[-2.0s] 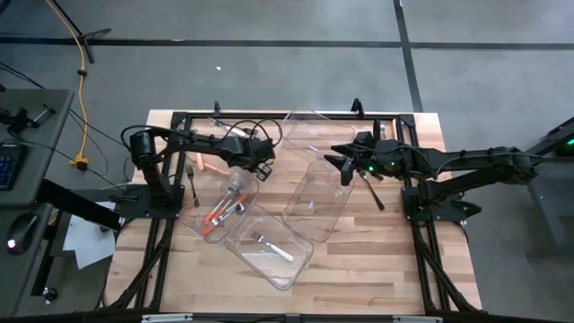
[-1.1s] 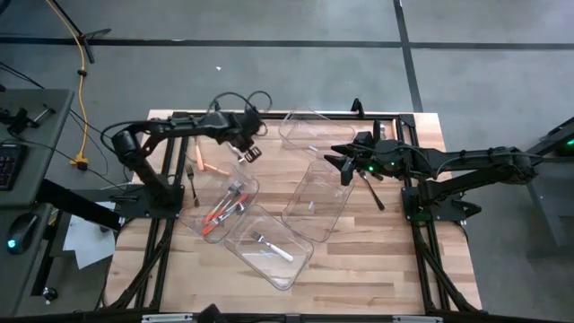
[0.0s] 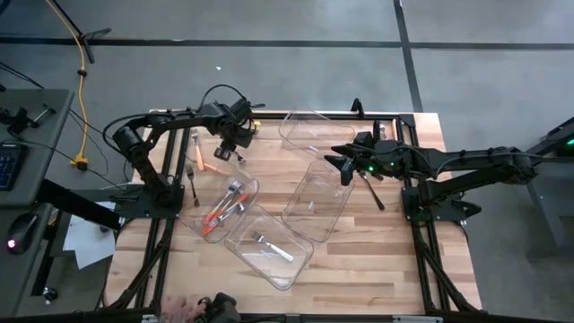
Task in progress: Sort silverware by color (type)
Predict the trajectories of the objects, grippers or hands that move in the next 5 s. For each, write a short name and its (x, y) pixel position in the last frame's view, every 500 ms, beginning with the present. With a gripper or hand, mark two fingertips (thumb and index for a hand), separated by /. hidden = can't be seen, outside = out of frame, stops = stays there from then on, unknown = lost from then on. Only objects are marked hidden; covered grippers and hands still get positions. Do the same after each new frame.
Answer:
white-handled fork: (236, 153) (236, 153) (236, 153) (236, 153) (239, 146) (242, 138) (247, 124) (259, 125) (263, 138) (265, 154) (268, 194)
human hand: (203, 306)/(182, 298) (206, 306)/(183, 295) (209, 305)/(184, 291) (212, 305)/(183, 290) (206, 307)/(181, 296) (200, 309)/(178, 302) (188, 319)/(169, 316) outside outside outside outside
robot's left gripper: (237, 140)/(234, 147) (236, 145)/(232, 150) (236, 148)/(232, 152) (235, 152)/(232, 154) (235, 151)/(234, 151) (238, 142)/(237, 143) (245, 120)/(245, 121) (261, 120)/(261, 121) (266, 148)/(266, 149) (266, 151)/(266, 152) (266, 191)/(265, 192)
robot's right gripper: (326, 156)/(331, 149) (327, 159)/(333, 151) (328, 160)/(334, 152) (329, 161)/(335, 153) (329, 161)/(335, 153) (329, 161)/(335, 153) (325, 155)/(331, 147) (322, 147)/(327, 140) (304, 161)/(307, 151) stops

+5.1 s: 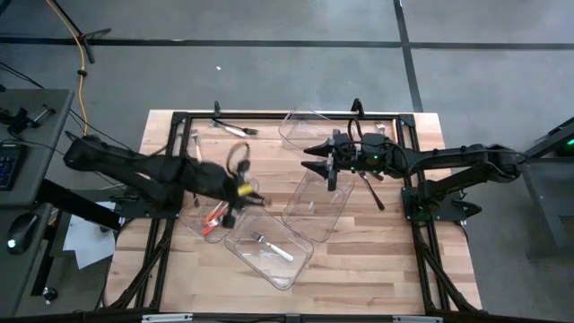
white-handled fork: (268, 202) (270, 237) hidden (265, 250) stops
robot's left gripper: (265, 202)/(265, 203) (269, 249)/(269, 250) (266, 248)/(265, 250) (269, 243)/(264, 250) (268, 235)/(263, 244) (252, 163)/(253, 174) (253, 153)/(253, 162) (253, 154)/(254, 164) stops
robot's right gripper: (302, 162)/(304, 151) (302, 163)/(304, 153) (302, 164)/(304, 153) (302, 164)/(304, 153) (302, 163)/(304, 153) (302, 163)/(304, 152) (302, 160)/(303, 149) (302, 159)/(303, 149) (339, 105)/(349, 100) (378, 127)/(389, 124) (379, 144)/(389, 144)

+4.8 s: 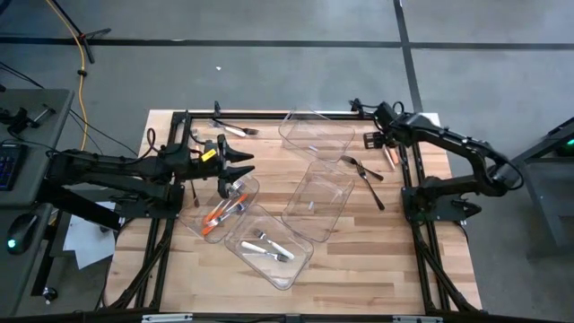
white-handled fork: (387, 152) (387, 152) (387, 152) (381, 153) (380, 151) (366, 123) (324, 144) (302, 157) (295, 177) (269, 219) hidden
robot's right gripper: (379, 143)/(389, 142) (379, 145)/(389, 145) (377, 151)/(387, 151) (379, 153)/(380, 153) (378, 153)/(378, 153) (366, 116)/(367, 116) (317, 147)/(317, 146) (298, 157)/(298, 157) (295, 170)/(295, 169) (269, 219)/(269, 218) (269, 243)/(269, 242)

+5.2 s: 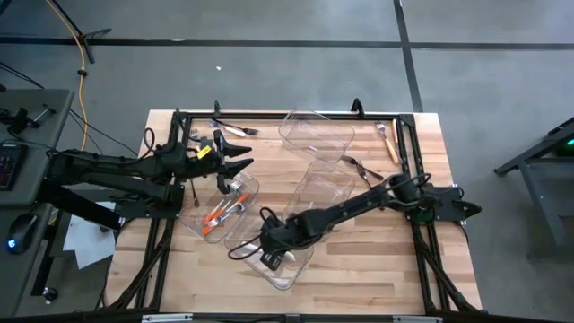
robot's left gripper: (252, 149)/(254, 159) (252, 149)/(254, 159) (252, 149)/(254, 159) (252, 149)/(254, 159) (252, 149)/(254, 159) (252, 149)/(254, 159) (253, 151)/(253, 160) (253, 151)/(254, 160) (253, 151)/(254, 160) (253, 151)/(254, 160) (248, 136)/(252, 143)
robot's right gripper: (273, 245)/(274, 244) (274, 247)/(276, 244) (274, 249)/(277, 244) (279, 246)/(283, 233) (314, 231)/(316, 218) (317, 197)/(320, 188) (313, 167)/(315, 155) stops

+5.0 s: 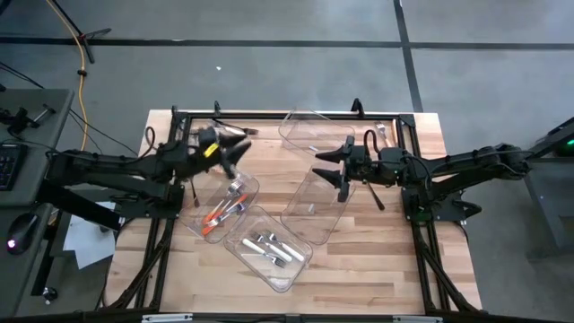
white-handled fork: (228, 128) (228, 128) (228, 128) (228, 128) (228, 130) (231, 135) (234, 134) (248, 132) (255, 141) (255, 155) (259, 174)
robot's left gripper: (248, 136)/(252, 143) (235, 112)/(242, 115) (228, 127)/(234, 131) (234, 125)/(238, 130) (233, 130)/(235, 137) (232, 140)/(232, 141) (236, 139)/(236, 139) (253, 131)/(253, 131) (252, 134)/(252, 134) (251, 152)/(251, 152) (253, 157)/(253, 157)

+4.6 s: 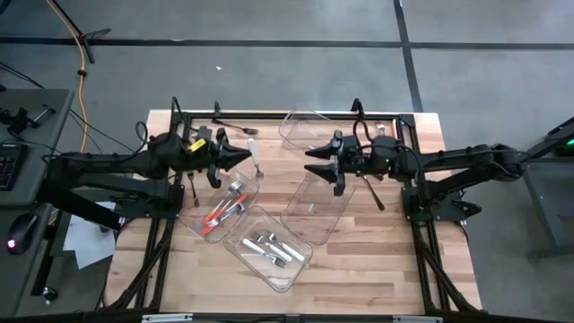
white-handled fork: (255, 158) (260, 178) hidden hidden (265, 246) stops
robot's left gripper: (252, 153)/(252, 153) (255, 164)/(255, 164) (265, 225)/(265, 225) (269, 243)/(269, 243) (270, 245)/(270, 245) (271, 244)/(268, 250) (269, 220)/(266, 229) (266, 146)/(265, 157) (256, 146)/(256, 155) stops

